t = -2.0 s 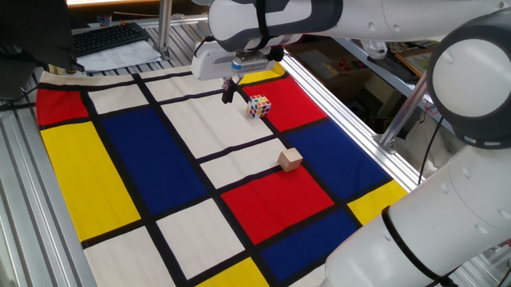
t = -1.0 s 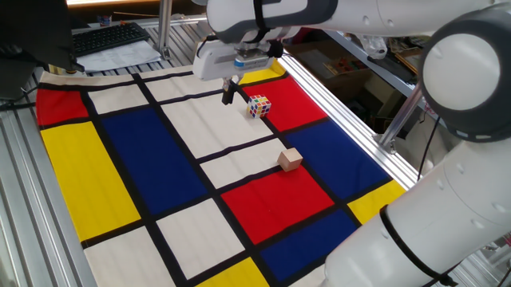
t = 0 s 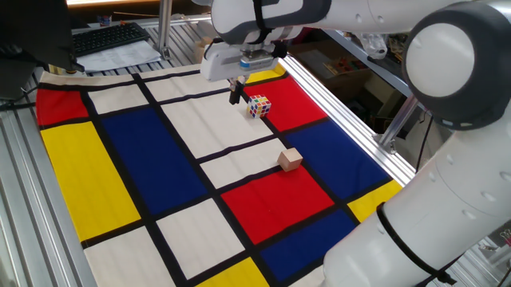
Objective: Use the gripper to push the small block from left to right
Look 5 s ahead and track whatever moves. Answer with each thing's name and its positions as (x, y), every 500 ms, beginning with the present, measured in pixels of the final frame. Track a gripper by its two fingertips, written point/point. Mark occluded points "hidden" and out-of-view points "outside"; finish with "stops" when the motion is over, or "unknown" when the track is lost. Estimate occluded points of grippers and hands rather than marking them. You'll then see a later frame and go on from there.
gripper: (234, 102)/(234, 102) (246, 109)/(246, 109) (259, 107)/(259, 107) (276, 106)/(276, 106) (279, 107)/(279, 107) (284, 107)/(284, 107) (282, 110)/(282, 110) stops

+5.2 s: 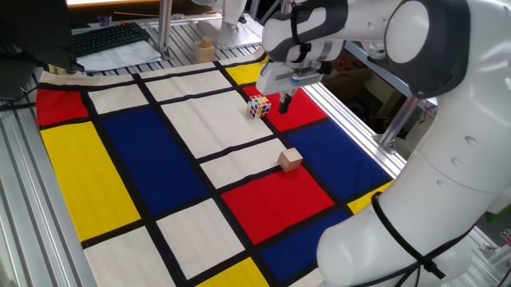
gripper: (284, 113)/(284, 113) (297, 114)/(297, 114) (306, 119)/(306, 119) (316, 132)/(316, 132) (312, 139)/(312, 139) (311, 140)/(311, 140) (308, 142)/(308, 142) (308, 146)/(308, 146) (307, 146)/(307, 146) (307, 146)/(307, 146) (303, 151)/(303, 151)

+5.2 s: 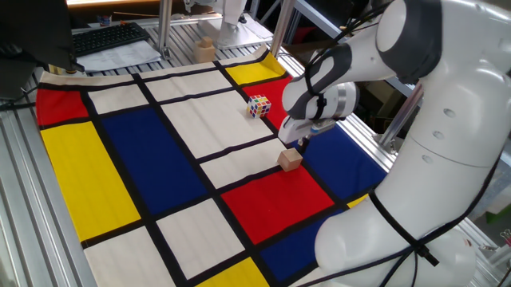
small wooden block: (290, 159) (290, 159) (289, 159) (288, 160) (285, 161) (283, 162) (279, 163) (277, 164) (275, 165) (271, 166) (268, 167)
gripper: (300, 154)/(300, 154) (298, 154)/(298, 154) (298, 157)/(298, 157) (298, 159)/(298, 159) (295, 160)/(295, 160) (293, 159)/(293, 159) (289, 161)/(289, 161) (287, 162)/(287, 162) (286, 162)/(286, 162) (285, 163)/(285, 163) (280, 166)/(280, 166)

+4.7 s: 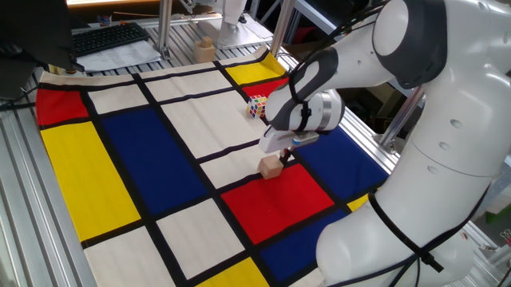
small wooden block: (270, 167) (267, 168) (263, 169) (260, 170) (257, 171) (254, 172) (252, 173) (252, 173) (248, 174) (244, 175) (242, 176)
gripper: (283, 164)/(283, 164) (278, 168)/(278, 168) (275, 166)/(275, 166) (272, 162)/(272, 162) (268, 165)/(268, 165) (265, 169)/(265, 169) (264, 169)/(264, 169) (264, 169)/(264, 169) (261, 171)/(261, 171) (255, 173)/(255, 173) (254, 173)/(254, 173)

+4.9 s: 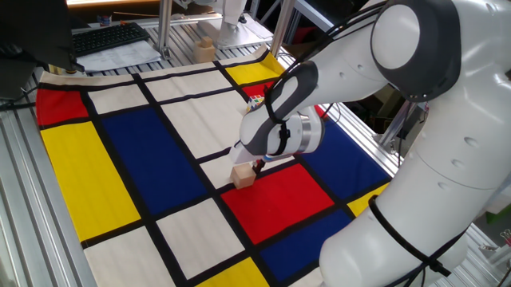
small wooden block: (243, 175) (241, 176) (241, 176) (241, 176) (237, 178) (225, 183) (216, 184) stops
gripper: (254, 173)/(254, 173) (253, 173)/(253, 173) (254, 173)/(254, 173) (254, 173)/(254, 173) (253, 174)/(253, 174) (243, 178)/(243, 178) (232, 184)/(232, 184) (229, 177)/(229, 177) (228, 173)/(228, 173) (229, 175)/(229, 175) (227, 177)/(227, 177)

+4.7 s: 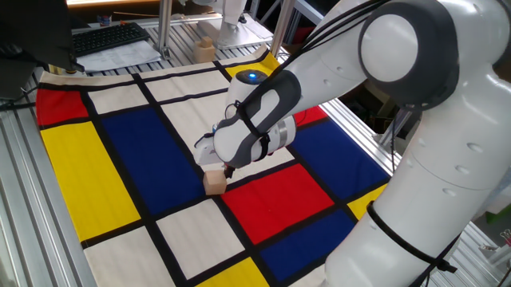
small wooden block: (215, 183) (212, 183) (209, 183) (208, 183) (208, 183) (207, 184) (206, 184) (205, 185) (203, 185) (198, 185) (195, 186)
gripper: (227, 177)/(227, 177) (226, 177)/(226, 177) (222, 179)/(222, 179) (221, 178)/(221, 178) (224, 177)/(224, 177) (223, 178)/(223, 178) (219, 180)/(219, 180) (218, 181)/(218, 181) (216, 181)/(216, 181) (211, 182)/(211, 182) (208, 183)/(208, 183)

